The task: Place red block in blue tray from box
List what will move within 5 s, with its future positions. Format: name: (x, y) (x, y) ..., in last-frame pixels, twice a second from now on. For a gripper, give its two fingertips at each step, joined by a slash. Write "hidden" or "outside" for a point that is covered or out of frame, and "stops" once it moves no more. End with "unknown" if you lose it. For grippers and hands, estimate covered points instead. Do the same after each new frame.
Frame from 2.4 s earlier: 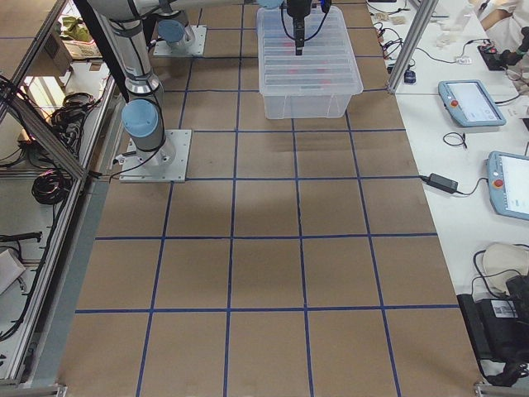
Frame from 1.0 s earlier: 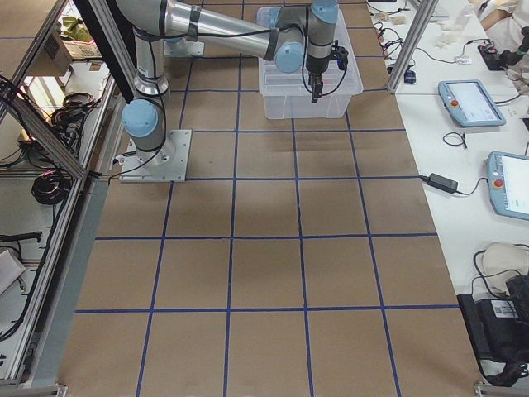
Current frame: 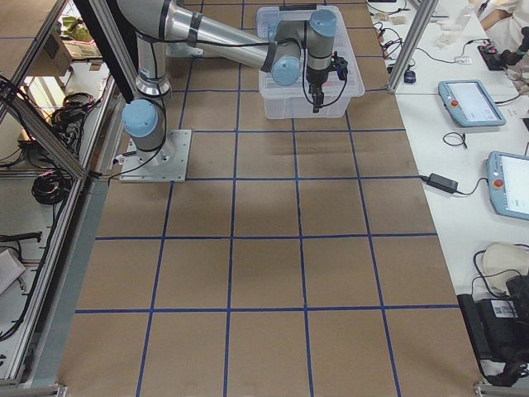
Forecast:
clear plastic box lid: (308, 50) (310, 61) (311, 71) (313, 79) stops
right gripper: (316, 112)/(316, 109) (318, 125)/(318, 122) (319, 138)/(319, 135) (321, 149)/(321, 146) (320, 152)/(320, 149) (317, 132)/(317, 128) (314, 106)/(314, 103) (310, 89)/(310, 86) (304, 77)/(304, 74) (299, 65)/(299, 62) (297, 60)/(297, 57)
left gripper: outside outside outside outside (288, 15)/(288, 12) outside outside outside outside (311, 28)/(311, 25) (312, 27)/(312, 24)

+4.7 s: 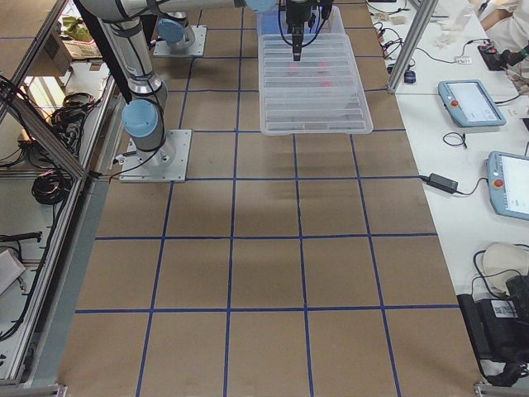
clear plastic box lid: (313, 82) (313, 82) (313, 82) (313, 82) (313, 82) (313, 82) (313, 82) (313, 82) (312, 76) (311, 69) (309, 61)
right gripper: (297, 60)/(297, 57) (297, 60)/(297, 57) (297, 60)/(297, 57) (297, 60)/(297, 57) (298, 61)/(298, 58) (299, 63)/(299, 59) (304, 99)/(304, 96) (311, 149)/(311, 145) (312, 152)/(312, 148) (312, 143)/(312, 139) (312, 133)/(312, 129)

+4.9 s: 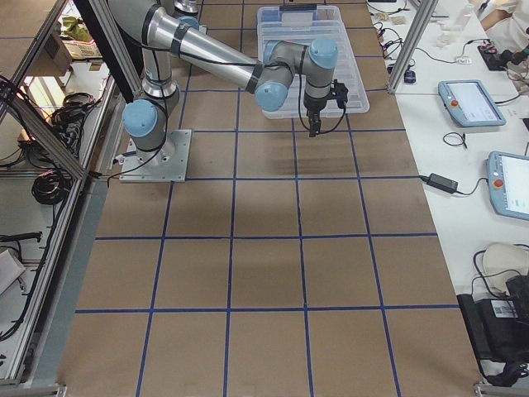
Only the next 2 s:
clear plastic box lid: (310, 65) (308, 54) (307, 47) stops
right gripper: (312, 136)/(312, 133) (310, 123)/(310, 120) (306, 109)/(306, 105) (301, 92)/(301, 89) (295, 76)/(295, 73)

